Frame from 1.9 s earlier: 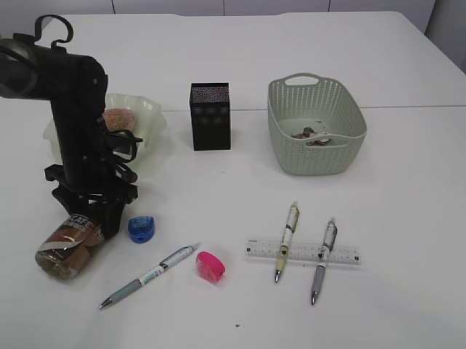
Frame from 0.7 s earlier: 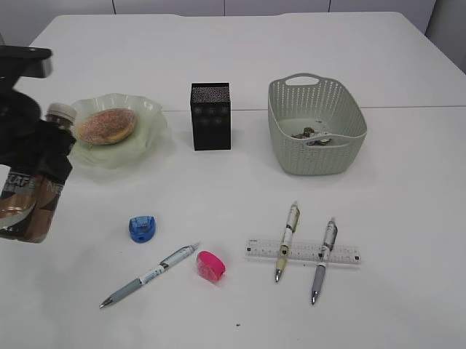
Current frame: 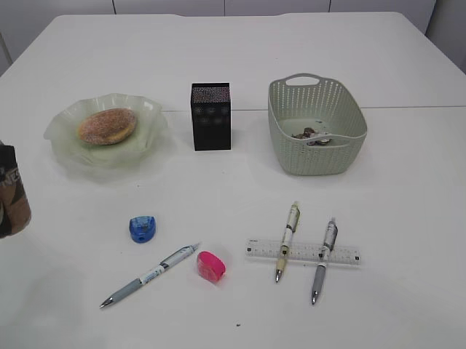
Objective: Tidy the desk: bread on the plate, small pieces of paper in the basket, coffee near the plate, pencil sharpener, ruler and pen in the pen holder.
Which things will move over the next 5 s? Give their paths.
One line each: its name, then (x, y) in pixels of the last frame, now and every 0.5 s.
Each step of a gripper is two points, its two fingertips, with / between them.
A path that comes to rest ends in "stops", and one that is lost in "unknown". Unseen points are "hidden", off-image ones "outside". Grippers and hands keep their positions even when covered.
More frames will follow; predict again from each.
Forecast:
brown coffee bottle: (1, 182) (23, 159) (41, 160) (58, 161) (63, 162) stops
robot's left gripper: outside/(5, 153) (15, 142)/(38, 142) (44, 136)/(65, 136) (57, 150)/(77, 150) (53, 150)/(82, 150) (52, 146)/(85, 146) (38, 111)/(74, 114) outside/(37, 73) outside outside/(9, 100) (75, 185)/(119, 186)

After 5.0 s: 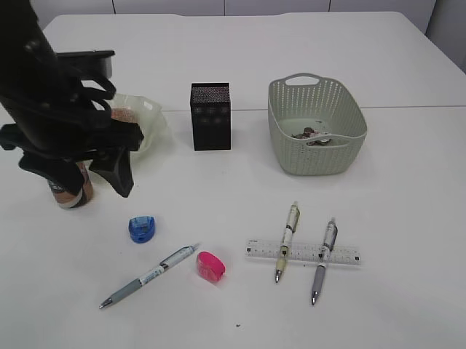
blue pencil sharpener: (142, 229) (142, 229) (142, 229) (142, 229) (142, 229) (142, 229) (142, 229) (142, 229) (140, 229) (130, 222) (163, 128)
robot's left gripper: (80, 189)/(123, 189) (123, 203)/(161, 199) (123, 225)/(159, 220) (123, 227)/(158, 222) (125, 231)/(160, 227) (130, 229)/(159, 225) (129, 230)/(158, 226) (128, 236)/(157, 232) (132, 234)/(152, 233) (121, 229)/(141, 231) (160, 125)/(178, 126)

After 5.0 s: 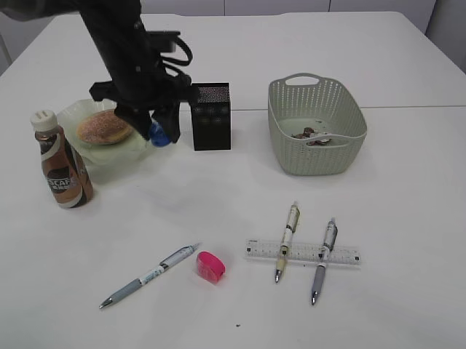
blue pencil sharpener: (160, 133) (197, 71) (209, 88) (210, 84) hidden hidden hidden hidden hidden hidden hidden
robot's left gripper: (156, 134)/(175, 135) (195, 70)/(211, 70) (208, 84)/(223, 83) (208, 77)/(223, 77) (209, 86)/(224, 87) (209, 89)/(227, 89) (207, 89)/(229, 90) (200, 62)/(225, 62) (179, 63)/(207, 63) (175, 69)/(204, 67) (168, 144)/(196, 148)

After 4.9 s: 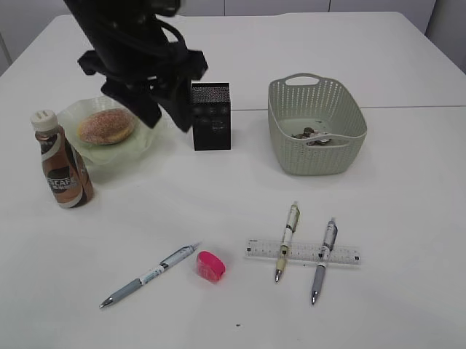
pink pencil sharpener: (210, 267) (210, 267) (210, 267) (210, 267) (210, 267) (210, 267) (210, 267) (211, 267) (211, 267) (209, 257) (217, 223)
robot's left gripper: (162, 125)/(191, 128) (178, 203)/(210, 218) (181, 244)/(213, 260) (192, 258)/(222, 275) (200, 253)/(229, 270) (203, 249)/(231, 266) (199, 265)/(226, 283) (201, 264)/(229, 281) (203, 267)/(225, 280) (198, 267)/(219, 281) (214, 226)/(235, 239)

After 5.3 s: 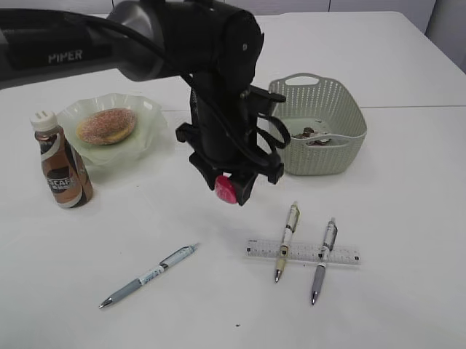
pink pencil sharpener: (227, 188) (216, 100) hidden hidden hidden hidden hidden hidden hidden hidden hidden
robot's left gripper: (221, 186)/(242, 197) (211, 98)/(233, 105) (222, 49)/(243, 54) (212, 69)/(231, 73) (208, 82)/(226, 85) (198, 82)/(216, 85) (199, 83)/(217, 85) (200, 84)/(218, 85) stops

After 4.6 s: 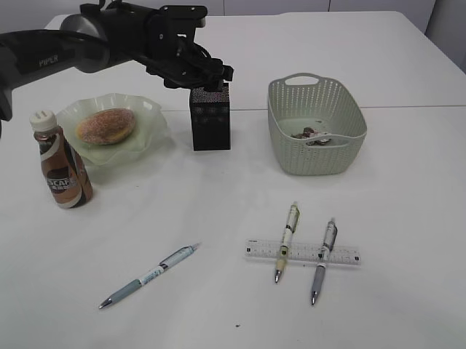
robot's left gripper: (197, 84)/(222, 85) (196, 81)/(220, 83) (164, 70)/(193, 72) (155, 22)/(187, 19) (137, 21)/(171, 17) (64, 18)/(103, 13) outside/(29, 65) outside/(16, 83) outside/(5, 81) outside/(4, 80) outside/(1, 80)
robot's right gripper: outside outside outside outside (426, 207)/(452, 184) (353, 189)/(370, 169) (347, 194)/(349, 167) (321, 215)/(327, 190) (302, 207)/(316, 180) (314, 227)/(317, 196) (304, 272)/(304, 238)

